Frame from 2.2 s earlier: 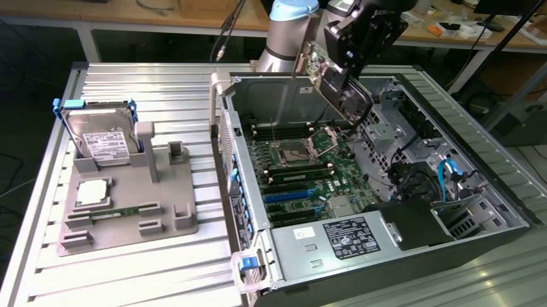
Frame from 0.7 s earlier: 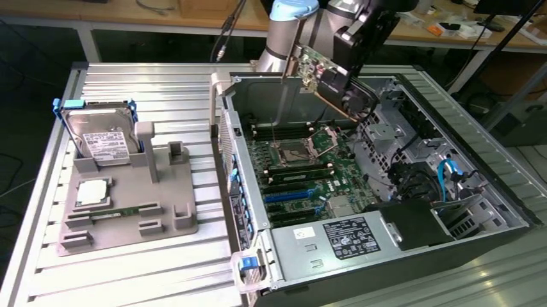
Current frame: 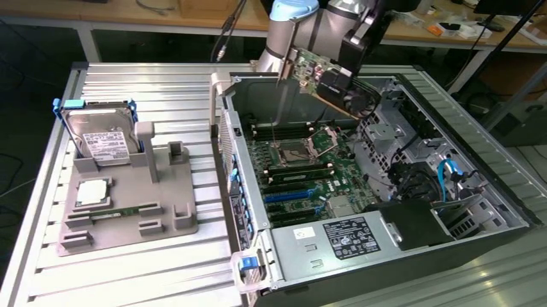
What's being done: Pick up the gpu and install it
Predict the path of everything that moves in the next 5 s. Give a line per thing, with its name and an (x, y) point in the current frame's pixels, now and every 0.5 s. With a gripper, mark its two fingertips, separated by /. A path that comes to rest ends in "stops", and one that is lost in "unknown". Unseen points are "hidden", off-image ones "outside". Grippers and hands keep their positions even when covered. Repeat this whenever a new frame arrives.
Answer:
graphics card with black cooler: (331, 83) (330, 83) (330, 84) (329, 85) (329, 86) (329, 87) (330, 88) (330, 90) (331, 90) (330, 95) (328, 101)
gripper: (346, 79)/(342, 84) (346, 79)/(343, 84) (346, 79)/(344, 84) (346, 79)/(345, 85) (347, 78)/(348, 85) (347, 78)/(350, 85) (349, 78)/(354, 85) (350, 78)/(355, 85) (350, 78)/(356, 86) (349, 83)/(354, 90) (346, 89)/(351, 96)

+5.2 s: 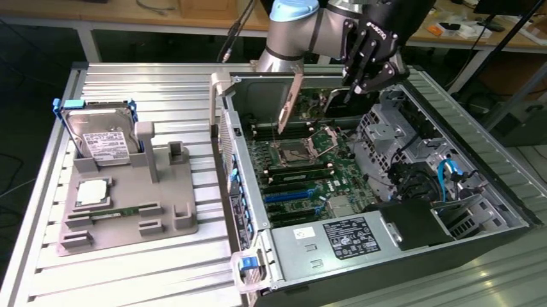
graphics card with black cooler: (327, 103) (325, 109) (323, 115) (320, 118) (317, 122) (316, 126) (316, 131) (316, 136) (315, 140) (313, 146) (312, 150)
gripper: (344, 92)/(350, 99) (342, 97)/(347, 104) (339, 103)/(344, 110) (338, 107)/(342, 114) (333, 108)/(337, 115) (333, 113)/(337, 120) (333, 119)/(338, 127) (333, 123)/(337, 130) (332, 126)/(336, 134) (330, 134)/(334, 141) (328, 138)/(332, 145)

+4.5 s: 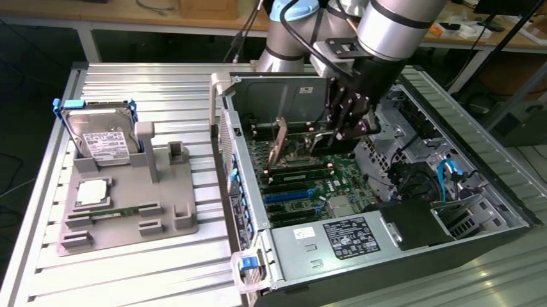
graphics card with black cooler: (313, 146) (312, 150) (311, 153) (310, 154) (310, 158) (307, 162) (301, 166) (299, 169) (297, 172) (295, 174) (293, 176)
gripper: (330, 134)/(334, 141) (328, 138)/(332, 145) (326, 143)/(330, 150) (326, 143)/(329, 151) (327, 148)/(331, 156) (323, 151)/(327, 159) (317, 153)/(320, 161) (316, 157)/(320, 165) (314, 161)/(318, 168) (307, 163)/(311, 171) (308, 167)/(311, 175)

